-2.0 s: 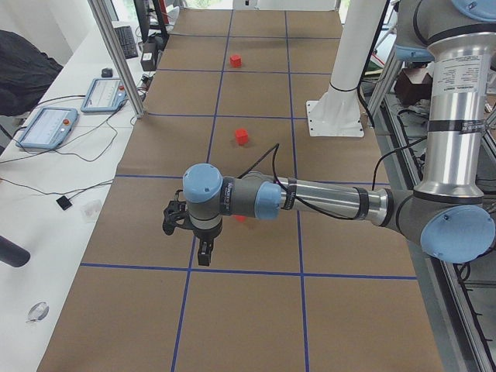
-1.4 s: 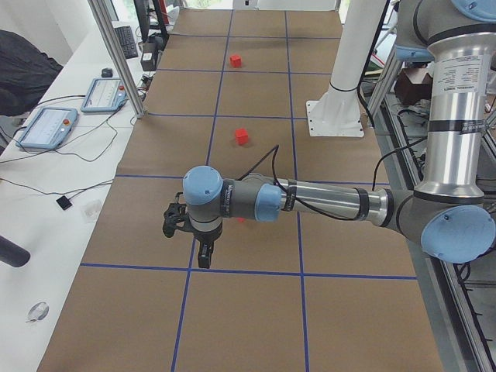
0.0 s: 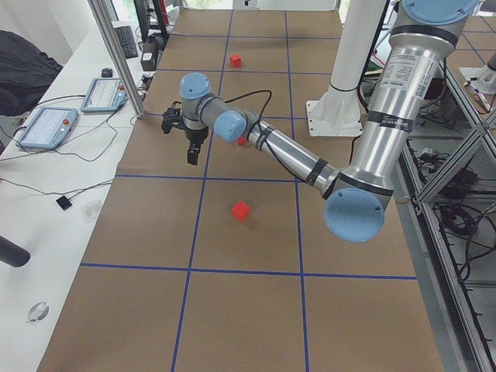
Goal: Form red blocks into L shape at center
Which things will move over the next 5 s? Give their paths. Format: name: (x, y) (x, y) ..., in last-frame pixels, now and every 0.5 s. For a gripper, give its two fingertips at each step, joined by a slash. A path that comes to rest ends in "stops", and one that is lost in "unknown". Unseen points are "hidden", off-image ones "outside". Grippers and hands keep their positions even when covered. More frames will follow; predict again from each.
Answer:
red block: (241, 136) (241, 136) (241, 136) (241, 136) (241, 136) (241, 136) (241, 136) (239, 132) (236, 126) (231, 119) (225, 113)
robot's left gripper: (195, 164)/(201, 144) (226, 139)/(224, 124) (249, 135)/(244, 121) (248, 134)/(242, 121) (246, 136)/(240, 124) (245, 139)/(240, 127) (244, 142)/(239, 130) (242, 141)/(238, 133) (236, 128)/(234, 121) (228, 116)/(228, 109) (224, 115)/(224, 108)

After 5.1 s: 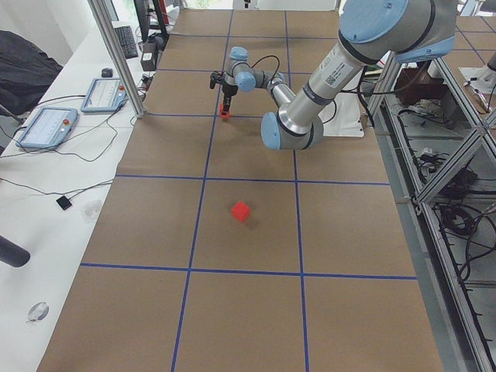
robot's left gripper: (224, 115)/(224, 108) (223, 115)/(224, 109) (220, 112)/(222, 101) (208, 106)/(209, 93) (194, 129)/(197, 114) (186, 146)/(191, 130) (186, 150)/(192, 133) (186, 150)/(191, 134) stops
robot's right gripper: (247, 8)/(249, 3) (246, 8)/(248, 3) (244, 7)/(246, 2) (239, 10)/(240, 5) (240, 29)/(236, 24) (240, 44)/(234, 38) (239, 53)/(232, 47) (239, 58)/(233, 52) (241, 62)/(235, 55) (241, 62)/(236, 58) (236, 60)/(233, 56)

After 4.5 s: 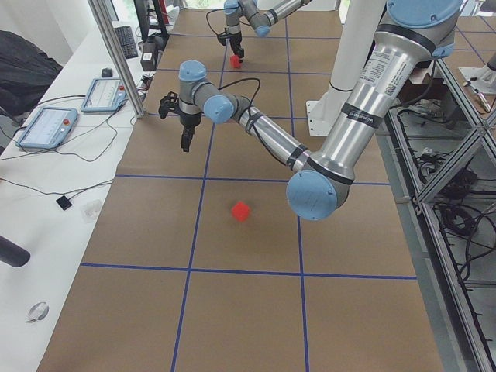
red block: (236, 60) (232, 63) (228, 66) (237, 82) (245, 98) (247, 107) (243, 109) (240, 110) (238, 110) stops
robot's left gripper: (186, 151)/(191, 135) (185, 154)/(190, 138) (180, 168)/(188, 151) (177, 177)/(186, 160) (176, 179)/(185, 162) stops
robot's right gripper: (241, 62)/(236, 58) (236, 60)/(233, 56) (233, 69)/(231, 65) (243, 89)/(242, 84) (254, 103)/(253, 98) (250, 113)/(250, 107) (245, 115)/(245, 108) (242, 114)/(242, 108) stops

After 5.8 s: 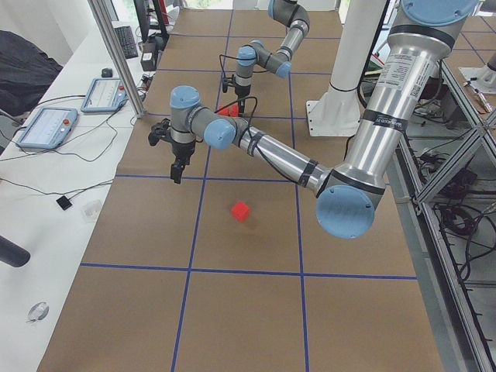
robot's left gripper: (178, 182)/(186, 165) (178, 182)/(186, 165) (178, 182)/(186, 165) (178, 182)/(186, 165) (178, 183)/(187, 166) (186, 193)/(192, 174) (207, 206)/(212, 187) (221, 206)/(228, 188) (225, 209)/(236, 192) (230, 209)/(242, 193) (232, 211)/(243, 196)
robot's right gripper: (239, 116)/(239, 110) (239, 116)/(238, 109) (238, 116)/(238, 109) (238, 116)/(237, 107) (235, 114)/(235, 104) (228, 98)/(229, 88) (224, 75)/(225, 67) (224, 64)/(224, 56) stops

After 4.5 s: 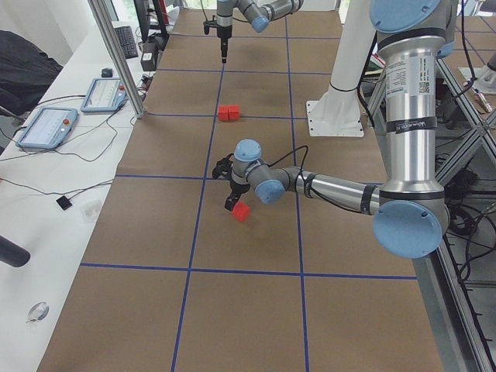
red block: (240, 211) (240, 211) (240, 211) (241, 211) (241, 211) (236, 200) (224, 177) (215, 156) (215, 137) (216, 126) (217, 122)
robot's left gripper: (230, 209)/(242, 193) (232, 211)/(243, 196) (233, 215)/(244, 199) (233, 217)/(244, 201) (234, 217)/(244, 202) (235, 211)/(241, 202) (219, 186)/(222, 177) (215, 162)/(210, 153) (219, 143)/(210, 138) (219, 128)/(209, 126) (226, 124)/(216, 123)
robot's right gripper: (224, 63)/(224, 55) (224, 63)/(224, 55) (224, 63)/(224, 55) (225, 63)/(225, 55) (225, 63)/(225, 55) (225, 63)/(225, 55) (223, 61)/(223, 52) (223, 56)/(223, 48) (227, 50)/(224, 42) (228, 46)/(225, 38) (229, 46)/(226, 38)

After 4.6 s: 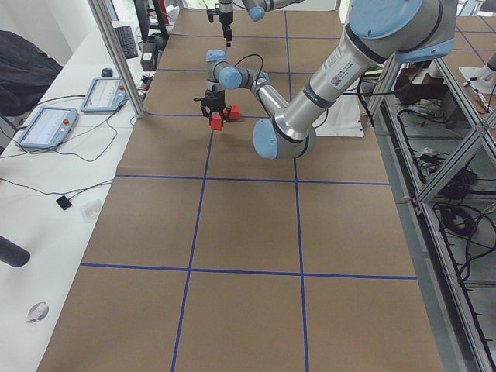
robot's left gripper: (222, 127)/(211, 125) (227, 124)/(217, 122) (225, 123)/(215, 121) (224, 126)/(215, 124) (226, 123)/(216, 122) (228, 121)/(218, 120) (228, 121)/(218, 120) (228, 121)/(218, 120) (231, 122)/(217, 120) (229, 119)/(213, 117) (227, 128)/(211, 122)

